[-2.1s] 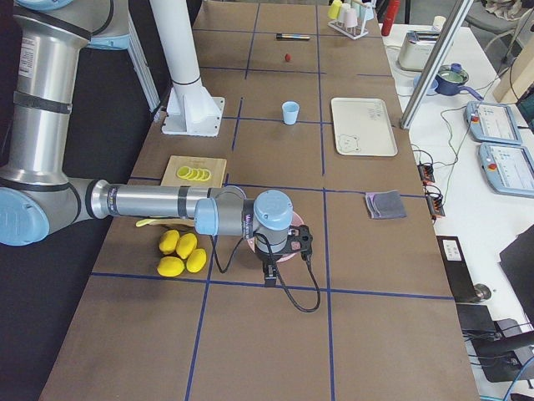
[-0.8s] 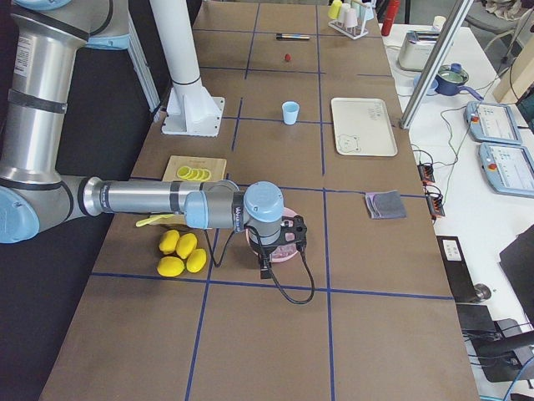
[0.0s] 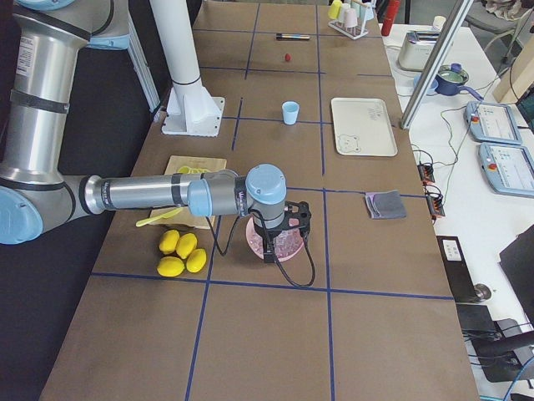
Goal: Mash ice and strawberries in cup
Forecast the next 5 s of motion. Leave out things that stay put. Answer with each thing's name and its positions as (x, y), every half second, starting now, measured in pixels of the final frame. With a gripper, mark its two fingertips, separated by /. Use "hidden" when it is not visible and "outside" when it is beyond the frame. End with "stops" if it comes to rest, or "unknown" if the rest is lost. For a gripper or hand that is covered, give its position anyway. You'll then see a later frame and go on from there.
clear ice cube: hidden hidden hidden (261, 231) (261, 231) (261, 231) (261, 231) (262, 230) (262, 229) (265, 221) (275, 195)
robot's right gripper: (270, 229)/(270, 257) (277, 206)/(268, 229) (278, 205)/(265, 224) (276, 212)/(261, 229) (274, 217)/(261, 232) (274, 219)/(262, 233) (275, 221)/(263, 235) (277, 220)/(264, 233) (276, 221)/(264, 233) (273, 225)/(268, 231) (277, 216)/(271, 221)

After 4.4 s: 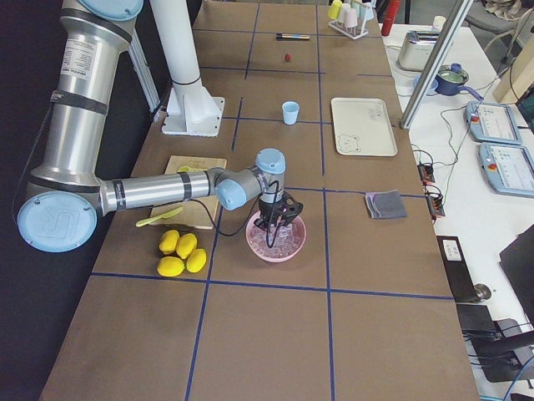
clear ice cube: (263, 228) (272, 202) (282, 176) (286, 145) (284, 109) hidden hidden hidden hidden hidden hidden
robot's right gripper: (274, 225)/(267, 231) (275, 220)/(269, 226) (290, 188)/(285, 193) (297, 131)/(293, 137) (290, 99)/(286, 104) (289, 95)/(286, 100) (291, 99)/(287, 104) (294, 97)/(285, 108) (296, 115)/(284, 131) (290, 164)/(284, 184) (283, 203)/(285, 226)

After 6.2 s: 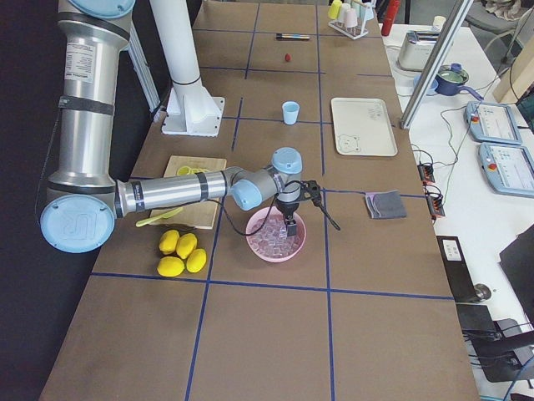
clear ice cube: (285, 240) (285, 240) (285, 237) (286, 227) (290, 184) hidden hidden hidden hidden hidden hidden
robot's right gripper: (284, 214)/(290, 235) (279, 220)/(284, 241) (279, 226)/(283, 242) (283, 227)/(284, 233) (291, 182)/(292, 187) (289, 122)/(288, 126) (291, 102)/(289, 106) (289, 101)/(287, 105) (290, 95)/(285, 108) (291, 92)/(284, 108) (294, 108)/(287, 126)

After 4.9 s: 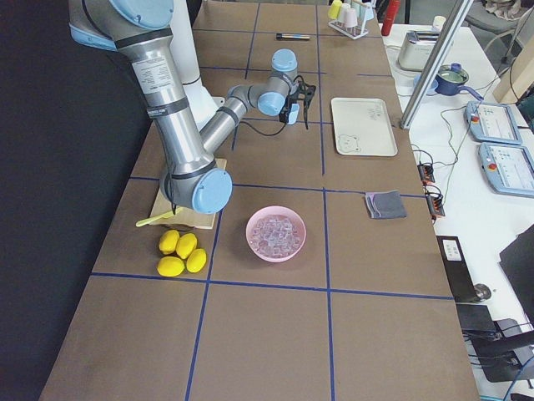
clear ice cube: (274, 247) (274, 247) (274, 247) (274, 247) (274, 247) (274, 247) (276, 239) (281, 215) (286, 191) (289, 162) (286, 119)
robot's right gripper: (294, 104)/(286, 121) (293, 140)/(287, 161) (284, 178)/(282, 200) (275, 208)/(277, 231) (271, 223)/(275, 245) (268, 226)/(272, 248) (267, 231)/(270, 248) (268, 238)/(269, 243) (277, 215)/(278, 220) (290, 152)/(290, 157) (287, 111)/(286, 115)

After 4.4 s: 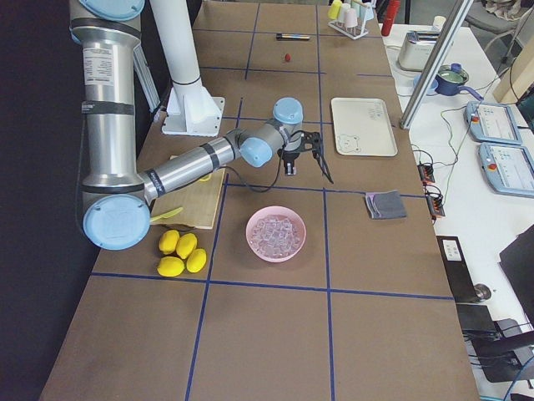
clear ice cube: (290, 173) (287, 130) hidden hidden hidden hidden hidden hidden hidden hidden hidden
robot's left gripper: outside outside outside outside outside outside outside (290, 13)/(287, 20) (291, 38)/(289, 47) (296, 53)/(294, 60) (293, 52)/(291, 60)
robot's right gripper: (289, 169)/(289, 174) (287, 118)/(286, 123) (287, 100)/(285, 104) (285, 99)/(284, 103) (286, 98)/(283, 105) (287, 96)/(283, 105) (293, 111)/(286, 129) (291, 144)/(286, 164) (290, 151)/(286, 172) (292, 151)/(288, 171) (293, 148)/(289, 169)

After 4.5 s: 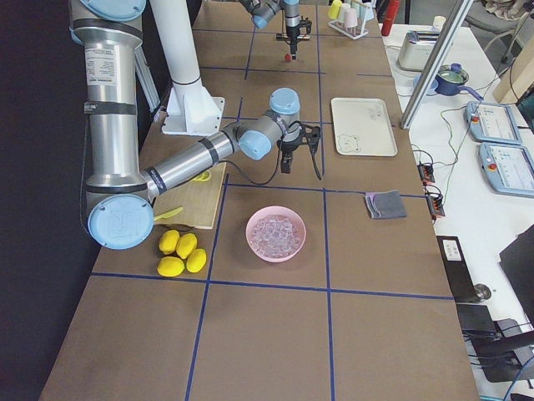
robot's left gripper: (296, 53)/(294, 60) (293, 52)/(291, 60) (291, 52)/(289, 60) (289, 54)/(287, 62) (288, 58)/(287, 62) (288, 63)/(287, 65) (292, 75)/(292, 75) (290, 93)/(290, 93) stops

